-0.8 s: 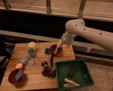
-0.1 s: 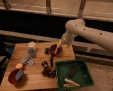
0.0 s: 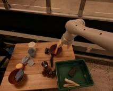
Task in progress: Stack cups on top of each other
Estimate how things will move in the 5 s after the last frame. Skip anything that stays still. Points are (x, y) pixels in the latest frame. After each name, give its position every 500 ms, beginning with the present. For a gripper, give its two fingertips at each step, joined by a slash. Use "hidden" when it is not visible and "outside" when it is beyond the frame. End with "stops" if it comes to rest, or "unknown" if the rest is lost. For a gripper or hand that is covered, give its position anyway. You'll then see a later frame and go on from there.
robot's right gripper: (58, 47)/(69, 48) (58, 47)/(69, 48) (58, 47)/(69, 48) (58, 47)/(69, 47) (49, 44)/(59, 44) (46, 43)/(56, 43) (42, 44)/(52, 43) (34, 46)/(44, 46) (30, 48)/(40, 48) (29, 48)/(38, 47) (29, 48)/(39, 47)

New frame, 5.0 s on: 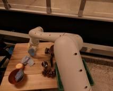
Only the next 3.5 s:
blue cup: (32, 53) (32, 53) (32, 53) (31, 52) (30, 45) (29, 38) (29, 39) (31, 42)
robot's right gripper: (29, 48)/(39, 47) (31, 50)/(40, 49) (33, 51)/(39, 51) (36, 51)/(36, 51) (36, 46)/(37, 46) (35, 38)/(36, 38) (33, 39)/(35, 39) (32, 40)/(40, 41)

